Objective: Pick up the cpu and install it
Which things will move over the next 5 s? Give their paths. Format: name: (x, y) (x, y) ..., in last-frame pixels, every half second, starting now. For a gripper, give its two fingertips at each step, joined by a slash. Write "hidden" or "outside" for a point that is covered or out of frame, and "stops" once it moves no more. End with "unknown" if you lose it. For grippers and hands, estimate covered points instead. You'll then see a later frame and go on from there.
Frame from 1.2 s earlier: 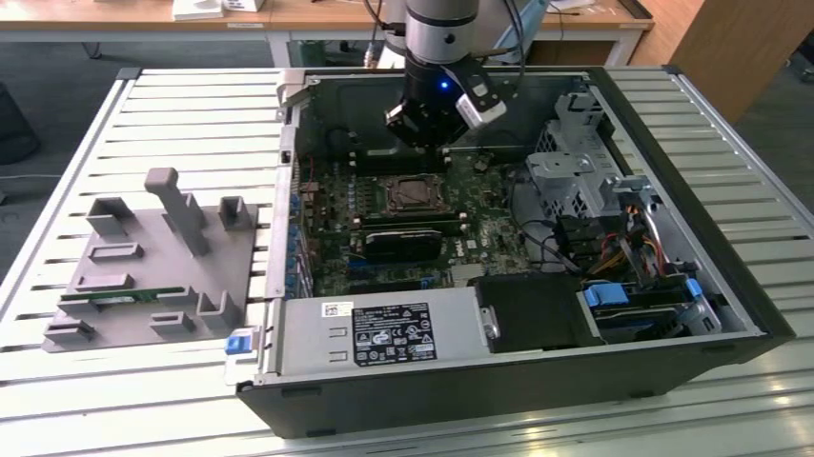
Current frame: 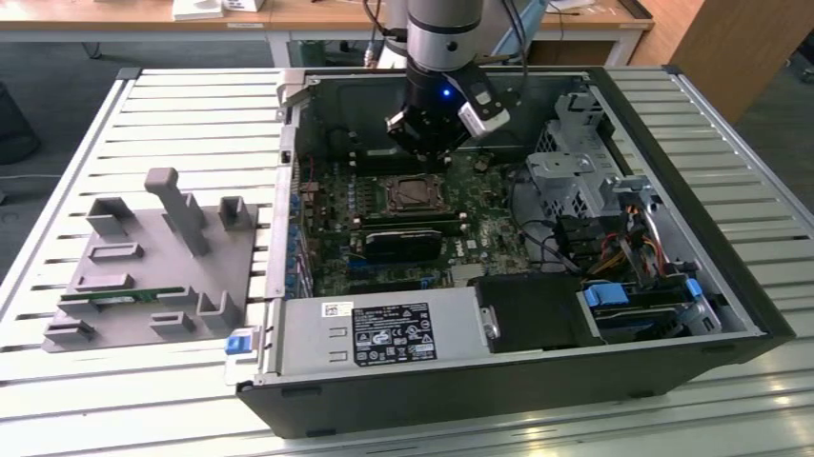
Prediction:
gripper: (428, 175)/(428, 175) (429, 177)/(428, 177) (430, 180)/(429, 180) (430, 183)/(430, 183) (430, 180)/(430, 180) (431, 180)/(430, 180) (432, 187)/(432, 187) (433, 192)/(433, 192) (434, 197)/(434, 197) (433, 200)/(433, 200) (425, 201)/(424, 201)

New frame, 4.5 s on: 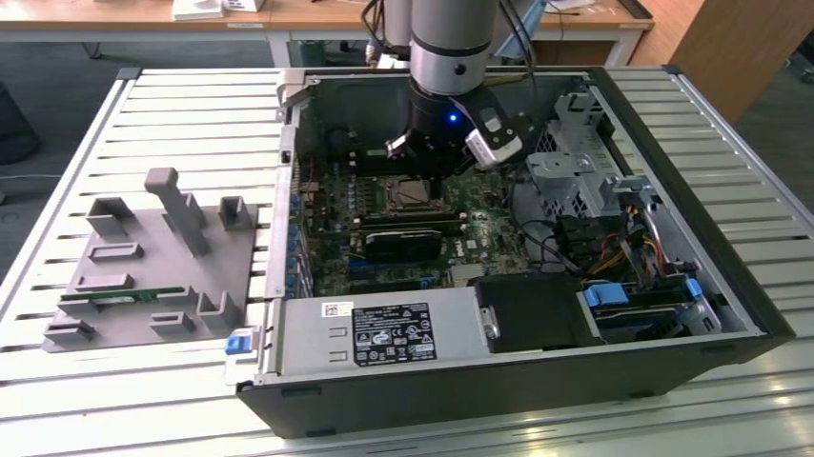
gripper: (433, 200)/(433, 200) (425, 201)/(424, 201) (422, 204)/(421, 204) (412, 206)/(412, 206) (407, 208)/(407, 208) (405, 212)/(405, 212) (404, 215)/(404, 215) (402, 215)/(401, 215) stops

